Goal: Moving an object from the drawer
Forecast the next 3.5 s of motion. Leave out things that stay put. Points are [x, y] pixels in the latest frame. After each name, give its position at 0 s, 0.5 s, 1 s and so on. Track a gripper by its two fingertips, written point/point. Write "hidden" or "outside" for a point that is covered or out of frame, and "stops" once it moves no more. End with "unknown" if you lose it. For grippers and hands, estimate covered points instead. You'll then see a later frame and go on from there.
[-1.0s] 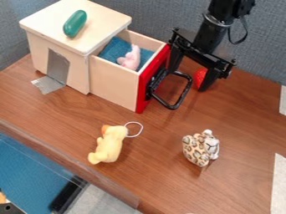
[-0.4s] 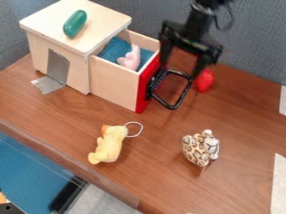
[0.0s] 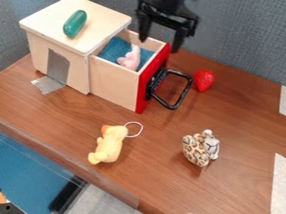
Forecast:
pink plush pig: [130, 59] [130, 59] [130, 59] [131, 60] [132, 60] [182, 45] [212, 74] [228, 103]
black robot gripper: [142, 42]/[173, 53] [116, 40]/[146, 50] [114, 54]/[144, 63] [121, 62]/[139, 69] [126, 64]/[136, 69] [179, 40]/[188, 45] [210, 67]/[219, 72] [225, 97]/[235, 103]

